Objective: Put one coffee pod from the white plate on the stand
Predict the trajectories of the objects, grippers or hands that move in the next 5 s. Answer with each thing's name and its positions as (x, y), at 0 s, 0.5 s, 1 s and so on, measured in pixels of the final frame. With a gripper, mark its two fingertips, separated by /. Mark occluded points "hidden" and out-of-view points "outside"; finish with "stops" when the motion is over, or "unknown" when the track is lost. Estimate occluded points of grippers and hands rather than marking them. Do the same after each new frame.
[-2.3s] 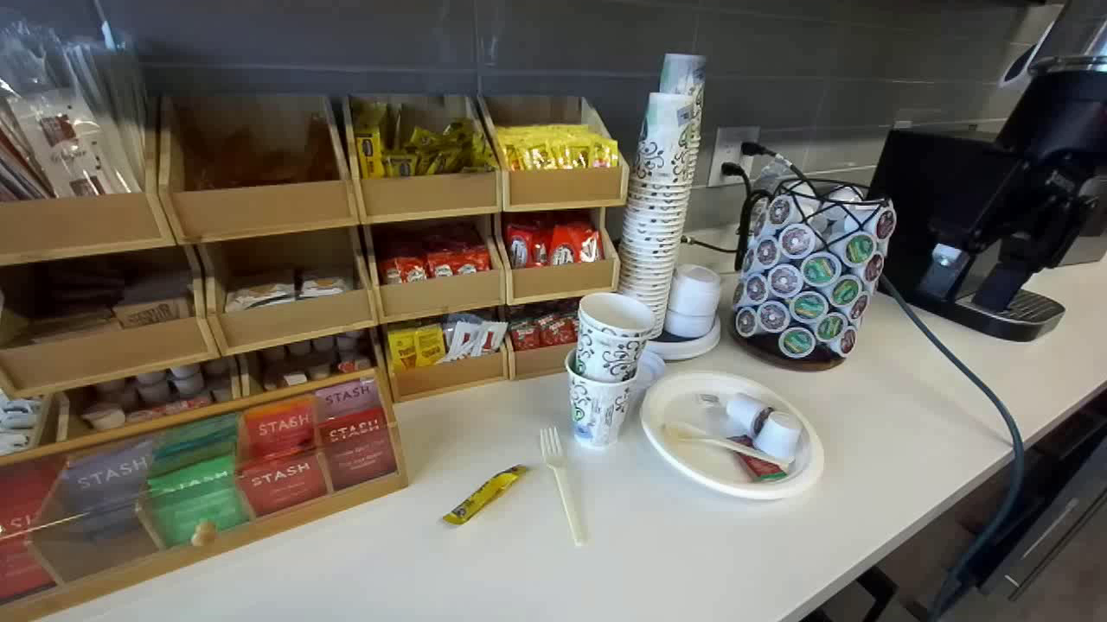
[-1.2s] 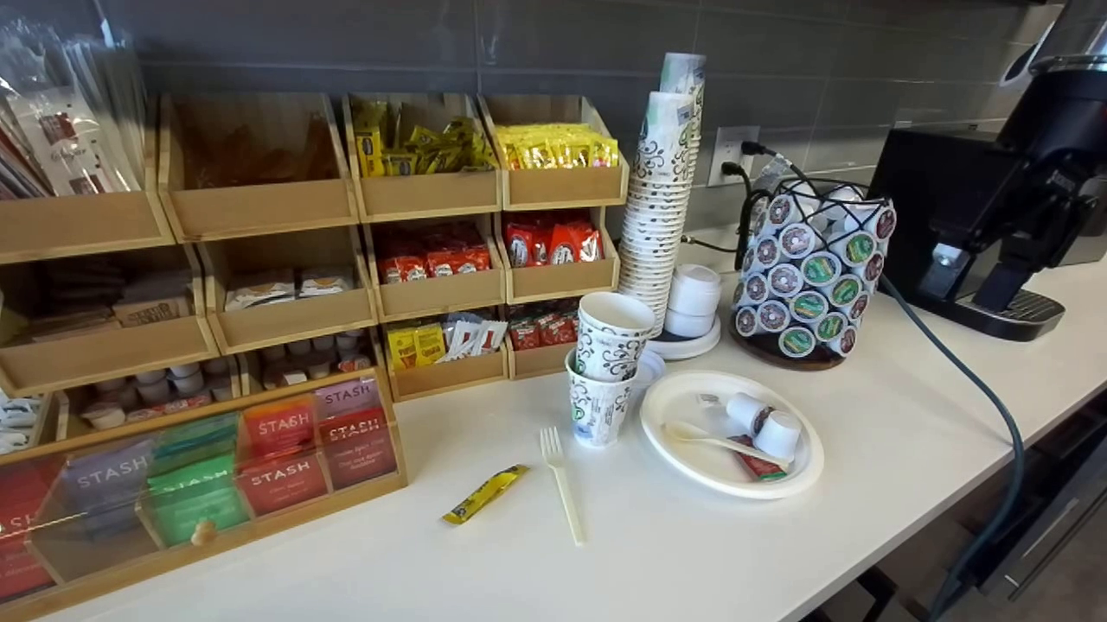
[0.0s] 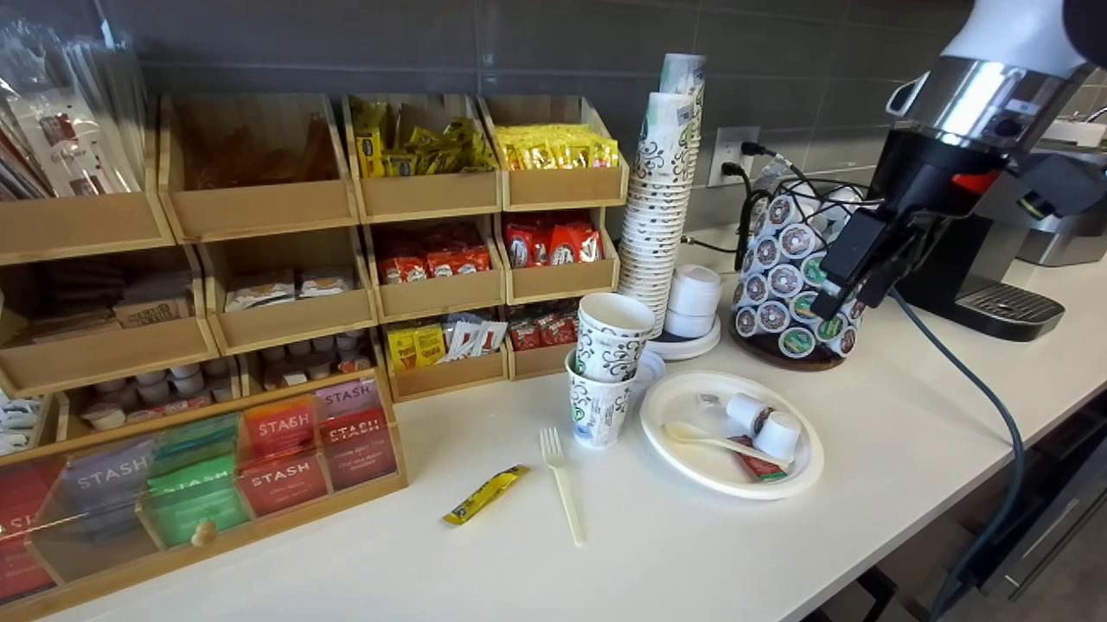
white coffee pod: (749, 413) (749, 413) (749, 413) (749, 413) (749, 413) (749, 413) (749, 413) (754, 411) (758, 383) (836, 350) (930, 323)
gripper: (865, 303)/(824, 316) (802, 353)/(765, 378) (781, 372)/(741, 393) (804, 399)/(763, 423) (792, 417)/(751, 438) (787, 413)/(746, 431) (783, 420)/(750, 436) (785, 424)/(759, 437) (781, 407)/(758, 418) (867, 374)/(845, 387) (992, 326)/(971, 337)

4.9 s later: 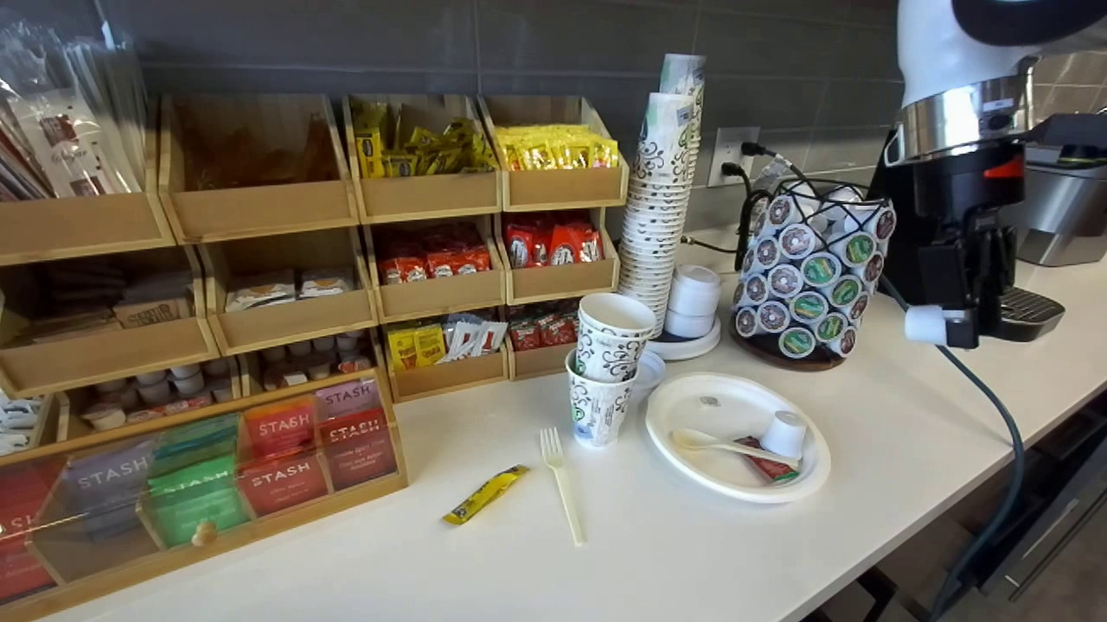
white coffee pod: (929, 325) (924, 297) (905, 224) (866, 235) (862, 241) (863, 238) (861, 228) stops
gripper: (986, 336)/(965, 348) (983, 325)/(954, 334) (942, 238)/(897, 240) (890, 251)/(852, 258) (888, 254)/(850, 261) (889, 250)/(850, 255) (885, 242)/(845, 246) (883, 243)/(841, 246) (890, 245)/(846, 247) (887, 242)/(842, 244) (879, 245)/(834, 245)

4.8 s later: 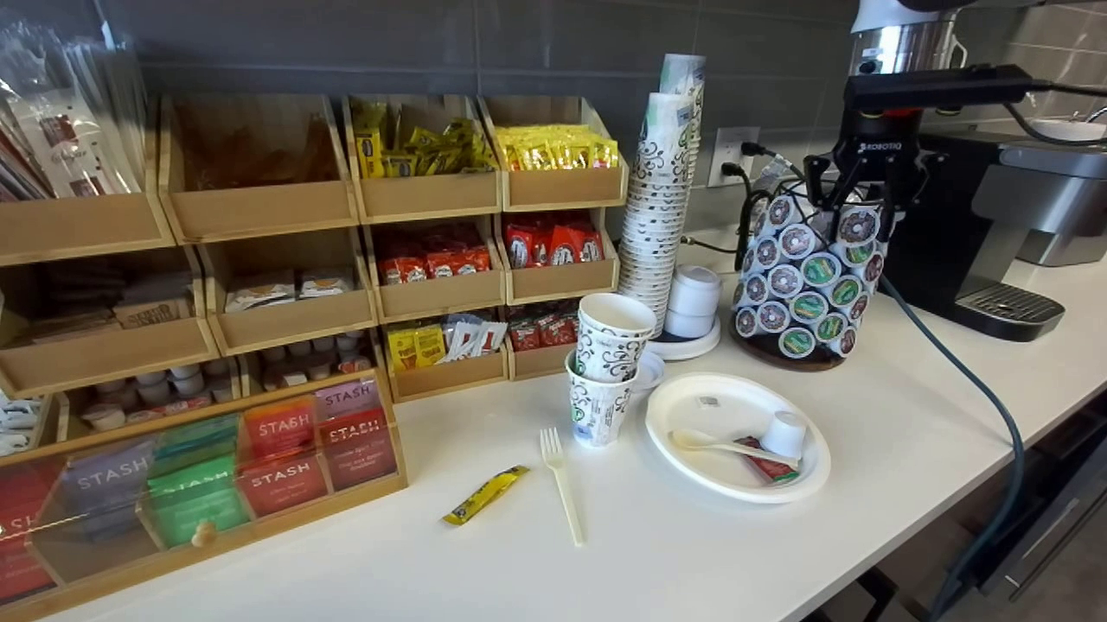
white coffee pod: (856, 225) (851, 228) (845, 228) (840, 228) (836, 228) (841, 227) (848, 225) (843, 228) (838, 225) stops
gripper: (881, 240)/(836, 241) (874, 245)/(829, 245) (864, 243)/(819, 243) (857, 247)/(814, 246) (857, 244)/(815, 243) (865, 241)/(821, 242) (877, 241)/(831, 244) (868, 244)/(824, 248) (861, 241)/(818, 243) stops

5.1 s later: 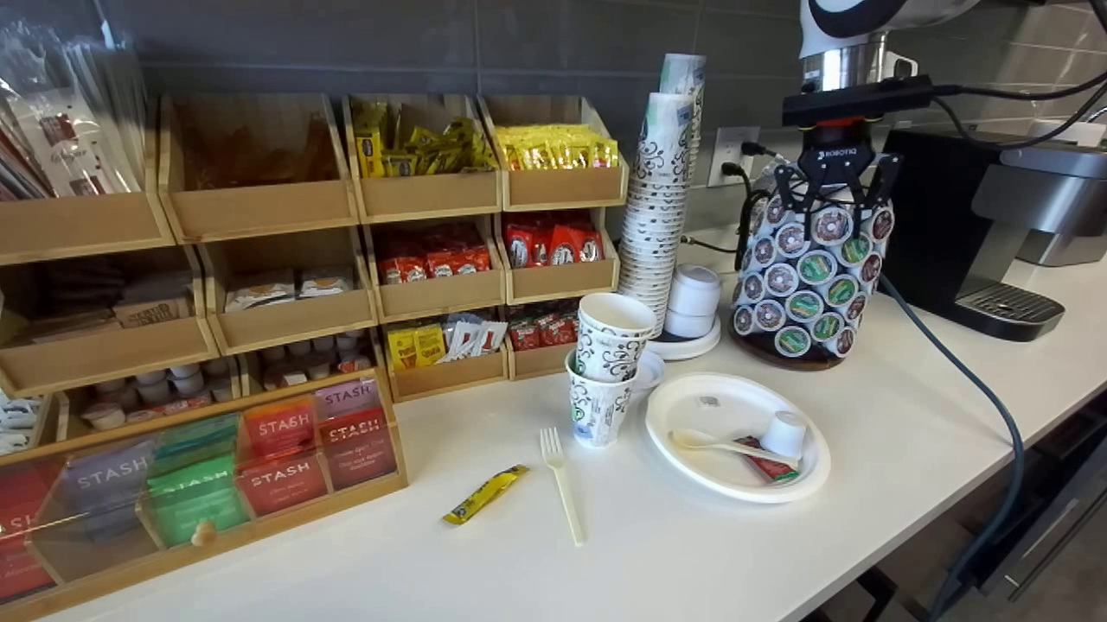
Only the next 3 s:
gripper: (856, 237)/(813, 239) (849, 234)/(808, 236) (847, 233)/(802, 235) (860, 227)/(790, 231) (866, 218)/(794, 223) (895, 236)/(817, 243) (949, 239)/(876, 254)

